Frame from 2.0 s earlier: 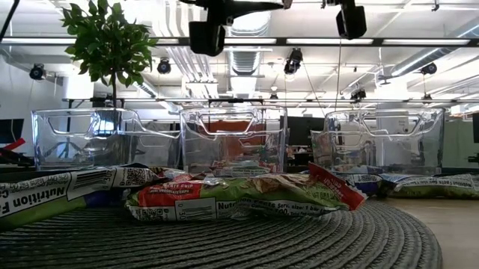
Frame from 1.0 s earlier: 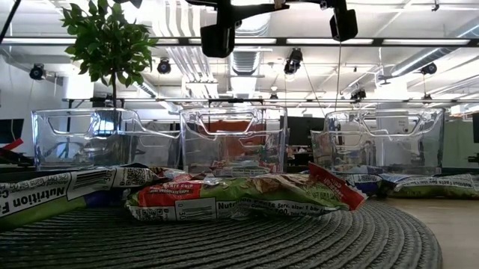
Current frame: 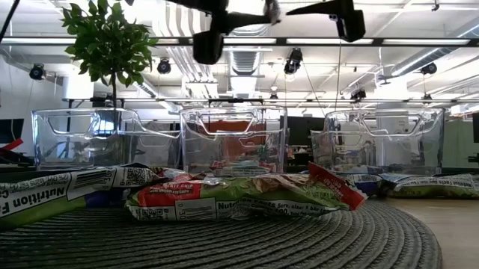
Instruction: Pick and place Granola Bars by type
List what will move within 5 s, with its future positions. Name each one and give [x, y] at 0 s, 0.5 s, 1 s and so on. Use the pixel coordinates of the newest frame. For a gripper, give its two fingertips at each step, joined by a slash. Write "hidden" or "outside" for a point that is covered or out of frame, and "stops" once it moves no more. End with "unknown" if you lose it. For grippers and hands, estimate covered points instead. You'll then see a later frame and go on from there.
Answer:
green and yellow granola bar: [437, 186] [437, 186] [437, 186] [437, 186] [437, 186] [437, 186] [437, 186] [437, 186] [437, 186] [437, 186] [424, 113]
robot's left gripper: [277, 11]/outside [147, 59]/[157, 52] [108, 93]/[119, 93] [103, 92]/[114, 92] [145, 23]/[153, 9] [133, 16]/outside [125, 22]/[132, 5] [125, 22]/[132, 5] [130, 23]/[137, 7] [130, 23]/[137, 7] [135, 16]/outside
robot's right gripper: outside/[285, 14] [312, 10]/[325, 36] [307, 27]/[322, 52] [307, 26]/[323, 52] [366, 6]/[369, 44] outside/[478, 131] outside outside/[475, 169] outside/[454, 179] outside/[468, 198] outside

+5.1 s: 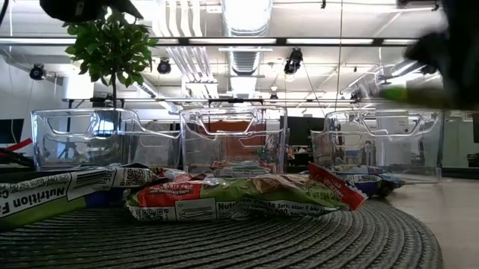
green and yellow granola bar: [421, 95] [296, 13] [282, 11] [269, 10] [262, 8] [241, 20] [168, 43] [109, 83] [114, 139] [120, 163] [120, 164]
robot's left gripper: [144, 7]/outside outside outside [248, 1]/outside outside [250, 1]/outside [163, 29]/[167, 25] [98, 68]/[103, 68] [91, 74]/[105, 75] [119, 16]/outside outside
robot's right gripper: [458, 105]/[445, 108] [305, 20]/[304, 25] [279, 15]/[280, 20] [278, 15]/[279, 20] [277, 18]/[278, 23] [285, 18]/[286, 27] [340, 33]/[340, 39] [332, 53]/[335, 56] [331, 54]/[335, 57] [380, 89]/[364, 95] [386, 152]/[364, 148]

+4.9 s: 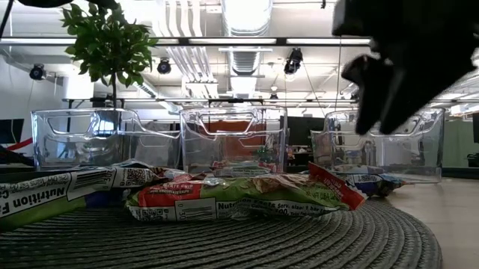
light blue and yellow granola bar: [358, 177] [359, 177] [359, 177] [359, 177] [359, 177] [360, 178] [365, 178] [307, 81] [271, 47] [260, 38] [251, 32]
robot's left gripper: outside outside outside outside outside outside outside [131, 5]/outside [175, 21]/[191, 0] [204, 21]/outside [215, 22]/outside
robot's right gripper: [380, 135]/[359, 135] [380, 173]/[362, 163] [368, 153]/[353, 145] [383, 161]/[370, 153] [382, 195]/[370, 182] [385, 205]/[373, 195] [383, 200]/[378, 197] [330, 92]/[329, 96] [289, 58]/[288, 62] [279, 56]/[279, 59] [271, 49]/[272, 52]

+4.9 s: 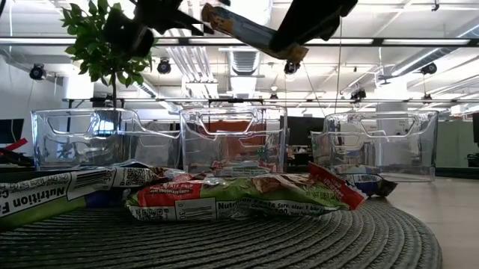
light blue and yellow granola bar: [254, 33] [240, 28] [237, 25] [218, 29] [169, 49] [117, 87] [105, 115] [102, 141] [99, 167] stops
robot's left gripper: [214, 22]/outside [216, 21]/outside [222, 21]/[228, 8] [210, 40]/[216, 30] [147, 29]/[154, 25] [104, 72]/[110, 72] [101, 80]/[114, 80] [132, 61]/[146, 52] [125, 22]/outside [121, 29]/[131, 2] [125, 32]/[135, 6]
robot's right gripper: [273, 50]/[274, 53] [258, 44]/[260, 47] [254, 41]/[257, 45] [259, 41]/[263, 48] [291, 54]/[297, 60] [296, 64]/[302, 68] [297, 66]/[304, 71] [311, 69]/[315, 79] [389, 121]/[373, 130] [392, 179]/[368, 173] [355, 177]/[348, 173]

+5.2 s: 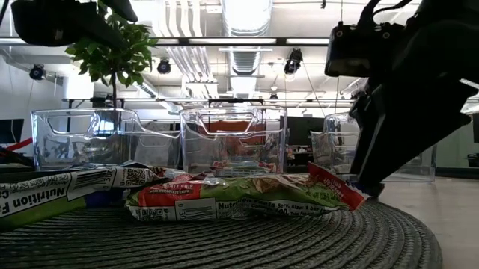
light blue and yellow granola bar: [99, 167] [99, 167] [99, 167] [97, 167] [96, 167] [96, 167] [96, 167] [96, 167] [96, 167] [93, 167] [89, 167]
dark blue and white granola bar: [339, 186] [338, 186] [335, 186] [340, 129] [346, 71] [369, 90] [385, 155] [389, 170] stops
red and green chocolate chip granola bar: [245, 197] [245, 197] [243, 197] [251, 196] [258, 195] [260, 195] [260, 195] [260, 195] [260, 195] [252, 196] [242, 196]
green and blue granola bar: [64, 194] [64, 194] [61, 194] [68, 196] [75, 198] [76, 198] [76, 198] [76, 198] [76, 198] [70, 197] [63, 197]
clear plastic bin: [106, 143] [106, 143] [106, 143] [106, 143] [105, 143] [105, 143] [105, 143] [105, 143] [105, 143] [101, 143] [97, 143]
clear plastic bin: [234, 143] [234, 143] [234, 143] [233, 143] [232, 143] [232, 143] [232, 143] [232, 143] [232, 143] [229, 143] [225, 143]
robot's left gripper: [123, 35]/[133, 10] [123, 35]/[134, 9] [124, 35]/[134, 9] [123, 35]/[134, 9] [129, 36]/[139, 11] [135, 35]/[146, 11] [136, 36]/[148, 13] [51, 94]/[77, 80] [49, 153]/[81, 139] [58, 179]/[91, 170] [31, 186]/[61, 180]
robot's right gripper: [362, 184]/[353, 181] [347, 176]/[338, 171] [335, 199]/[333, 193] [342, 193]/[341, 191] [321, 61]/[326, 67] [373, 86]/[384, 91] [371, 109]/[393, 115] [354, 88]/[378, 98] stops

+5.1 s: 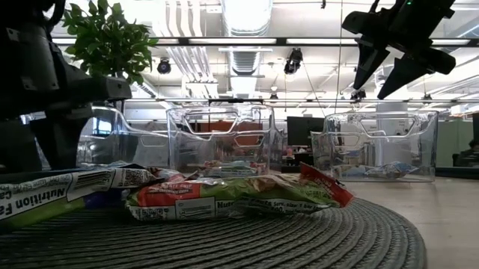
red and light blue granola bar: hidden [137, 97] [221, 87] [225, 159] [229, 164] stops
red and green chocolate chip granola bar: [239, 197] [239, 197] [239, 197] [239, 197] [239, 197] [239, 197] [239, 197] [238, 195] [236, 193] [234, 191] [206, 9]
green and blue granola bar: [61, 197] [61, 197] [61, 197] [61, 197] [61, 197] [61, 197] [61, 197] [58, 199] [53, 201] [49, 204] [49, 204]
robot's left gripper: [33, 184]/[57, 180] [149, 67]/[157, 61] [226, 73]/[232, 70] [226, 62]/[241, 50] outside outside outside outside outside outside outside
robot's right gripper: [355, 89]/[377, 98] [355, 90]/[377, 98] [356, 82]/[377, 92] [360, 74]/[381, 87] [331, 18]/[332, 46] [345, 26]/[325, 64] [335, 95]/[299, 115] [279, 186]/[266, 175] [306, 219]/[289, 206] [292, 199]/[287, 197] [204, 10]/[219, 25]

